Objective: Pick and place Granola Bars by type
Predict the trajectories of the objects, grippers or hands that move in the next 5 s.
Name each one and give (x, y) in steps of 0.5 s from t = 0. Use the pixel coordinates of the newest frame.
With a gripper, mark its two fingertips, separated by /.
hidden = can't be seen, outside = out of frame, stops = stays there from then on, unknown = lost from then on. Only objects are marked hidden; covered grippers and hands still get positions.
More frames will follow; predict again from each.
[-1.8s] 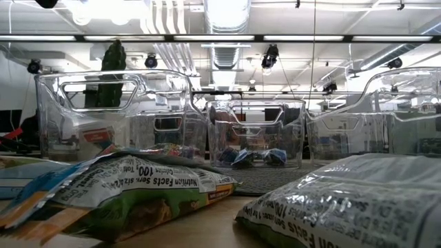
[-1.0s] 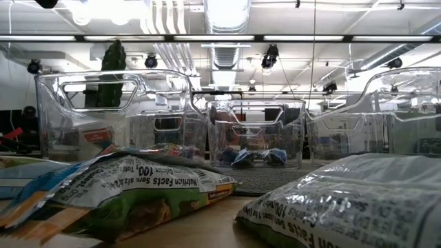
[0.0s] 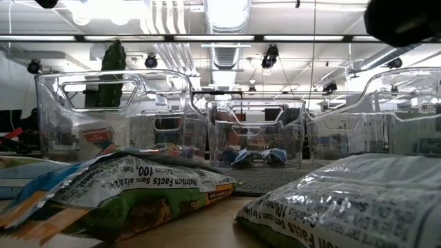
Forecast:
light blue and orange granola bar: hidden hidden hidden (439, 141) hidden hidden (339, 14) (244, 25) (244, 62) (263, 64) (305, 34)
right gripper: outside outside outside outside outside outside (339, 11)/(336, 6) (240, 25)/(246, 22) (242, 64)/(246, 60) (260, 67)/(264, 63) (302, 35)/(305, 32)

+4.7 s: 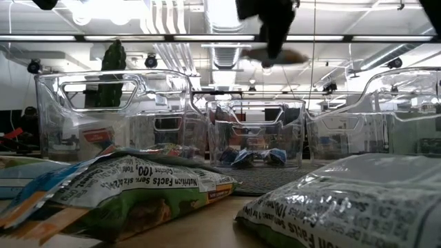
light blue and orange granola bar: (275, 56) (323, 33) (358, 62) (375, 103) (378, 154) stops
right gripper: (272, 59)/(275, 55) (319, 34)/(322, 31) (352, 65)/(354, 62) (370, 87)/(368, 84) (353, 70)/(350, 67) outside outside outside outside outside outside

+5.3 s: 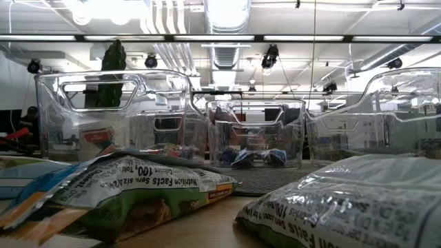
left gripper: outside outside outside outside (3, 101)/(0, 102) (18, 128)/(2, 133) (25, 128)/(7, 133) (49, 126)/(27, 129) (47, 146)/(24, 153) (51, 114)/(25, 111) outside

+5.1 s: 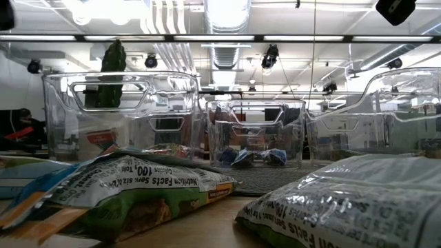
light blue and green granola bar: (28, 178) (28, 178) (29, 180) (31, 183) (33, 185) (33, 185) (33, 185) (31, 185) (14, 191) stops
left gripper: outside outside outside outside (23, 112)/(7, 131) outside (131, 145)/(122, 147) (123, 161)/(111, 164) (88, 159)/(75, 164) (86, 114)/(75, 117) (87, 66)/(78, 68)

